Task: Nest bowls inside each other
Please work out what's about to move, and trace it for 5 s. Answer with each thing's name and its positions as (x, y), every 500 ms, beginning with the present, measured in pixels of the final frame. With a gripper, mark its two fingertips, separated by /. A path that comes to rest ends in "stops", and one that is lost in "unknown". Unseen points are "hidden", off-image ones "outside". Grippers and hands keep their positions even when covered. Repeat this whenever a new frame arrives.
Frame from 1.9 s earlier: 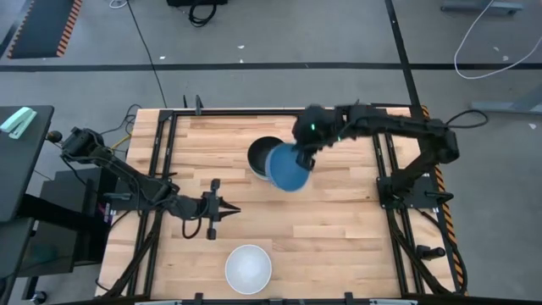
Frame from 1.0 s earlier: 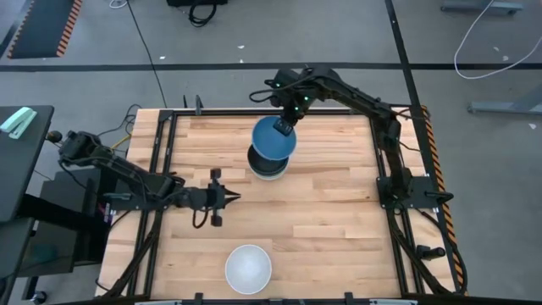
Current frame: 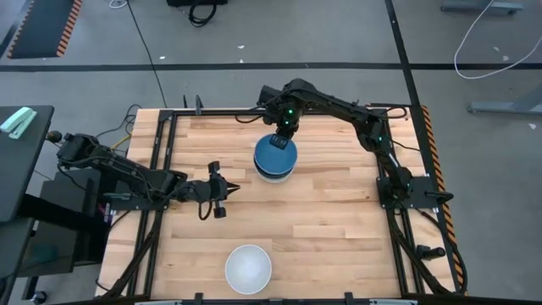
robot's left gripper: (240, 186)/(240, 187) (240, 186)/(240, 188) (239, 186)/(239, 187) (239, 185)/(239, 187) (238, 185)/(239, 187) (238, 186)/(239, 187) (238, 186)/(239, 188) (240, 186)/(241, 187) (247, 183)/(248, 184) (242, 208)/(242, 209) (231, 190)/(231, 191)
robot's right gripper: (284, 140)/(284, 140) (283, 146)/(283, 146) (282, 147)/(283, 144) (282, 145)/(284, 141) (285, 136)/(287, 132) (287, 143)/(287, 138) (301, 186)/(301, 182) (309, 211)/(308, 208) (315, 221)/(313, 218) stops

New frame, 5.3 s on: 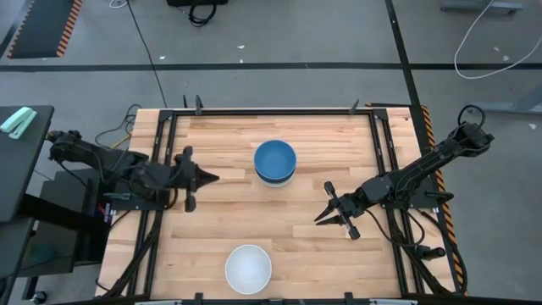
white bowl: (248, 269) (248, 269) (248, 269) (248, 269) (250, 272) (253, 277) (253, 277) (253, 277) (252, 276) (244, 269) (246, 255)
robot's left gripper: (219, 177)/(219, 178) (220, 209)/(219, 211) (227, 233)/(227, 236) (233, 246)/(234, 250) (235, 246)/(236, 250) (240, 249)/(242, 253) (241, 254)/(243, 259) (244, 259)/(245, 263) (240, 256)/(242, 260) (241, 249)/(242, 251) (242, 236)/(243, 237)

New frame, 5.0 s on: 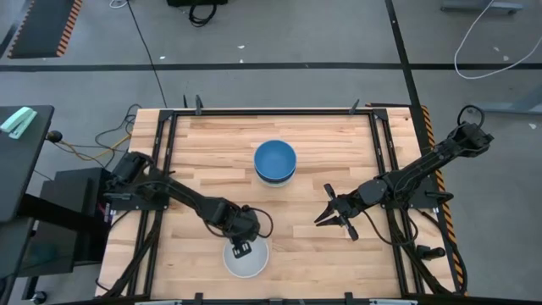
white bowl: (246, 255) (243, 243) (244, 228) (257, 195) (264, 158) (269, 146) (273, 151) (274, 156) stops
robot's left gripper: (242, 236)/(243, 237) (243, 225)/(243, 225) (241, 211)/(241, 211) (256, 177)/(256, 178) (260, 135)/(260, 135) (263, 128)/(263, 128) (268, 138)/(268, 138) (267, 144)/(267, 144) (267, 145)/(267, 145) (267, 144)/(269, 147) (269, 139)/(272, 142)

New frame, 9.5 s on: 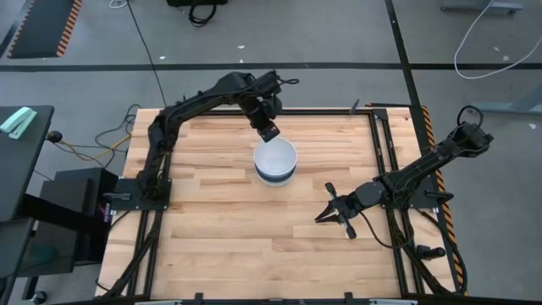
robot's left gripper: (271, 136)/(272, 137) (275, 136)/(275, 136) (269, 135)/(269, 136) (272, 146)/(271, 147) (283, 168)/(283, 169) (279, 169)/(278, 170) (242, 163)/(240, 164) (212, 168)/(211, 170) (190, 171)/(189, 172) (187, 176)/(186, 178) (172, 182)/(171, 184)
robot's right gripper: (316, 222)/(315, 220) (315, 222)/(314, 220) (317, 222)/(316, 220) (358, 229)/(356, 227) (374, 224)/(372, 223) (388, 234)/(385, 233) (387, 235)/(385, 233) (385, 238)/(383, 236) (411, 233)/(408, 232) (420, 230)/(418, 229) (418, 231)/(416, 230)

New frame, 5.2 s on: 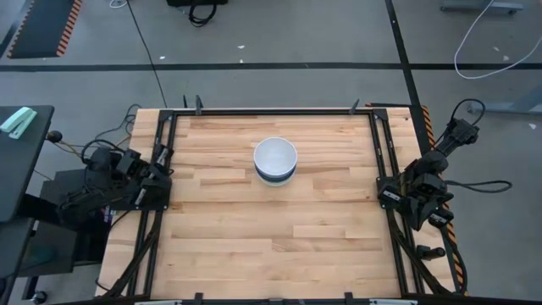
robot's left gripper: (171, 183)/(170, 185) (184, 178)/(183, 179) (193, 174)/(192, 175) (196, 172)/(195, 173) (193, 169)/(192, 171) (188, 169)/(188, 170) (191, 172)/(191, 173) (198, 174)/(197, 175) (201, 172)/(201, 174) (205, 158)/(205, 159) (208, 153)/(208, 153)
robot's right gripper: (418, 231)/(415, 230) (405, 231)/(402, 230) (399, 227)/(397, 225) (400, 225)/(398, 224) (401, 227)/(399, 226) (403, 228)/(401, 227) (403, 229)/(400, 228) (402, 229)/(400, 228) (402, 227)/(399, 226) (394, 225)/(392, 223) (366, 215)/(364, 213)

